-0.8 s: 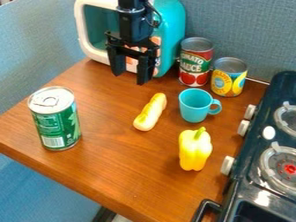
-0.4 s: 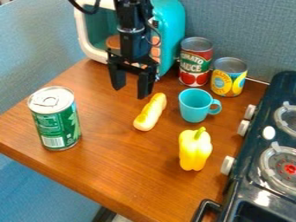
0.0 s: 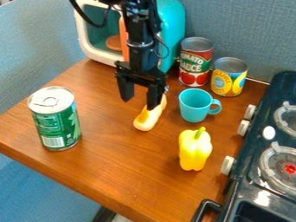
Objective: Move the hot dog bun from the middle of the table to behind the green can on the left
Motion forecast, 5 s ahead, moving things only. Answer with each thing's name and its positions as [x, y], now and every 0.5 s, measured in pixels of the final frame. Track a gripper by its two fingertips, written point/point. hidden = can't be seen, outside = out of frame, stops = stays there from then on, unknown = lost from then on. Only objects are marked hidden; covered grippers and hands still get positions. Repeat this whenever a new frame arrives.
hot dog bun: [150, 112] [150, 112] [147, 110] [150, 101] [140, 82] [110, 57] [75, 60] [62, 81] [63, 96] [63, 100] [62, 100]
black robot gripper: [127, 101]/[152, 109] [131, 108]/[155, 118] [135, 115]/[154, 123] [138, 106]/[157, 114] [128, 88]/[148, 95] [96, 63]/[116, 69] [61, 63]/[82, 68] [47, 81]/[68, 85] [49, 98]/[70, 102] [45, 90]/[68, 95] [37, 68]/[64, 76]

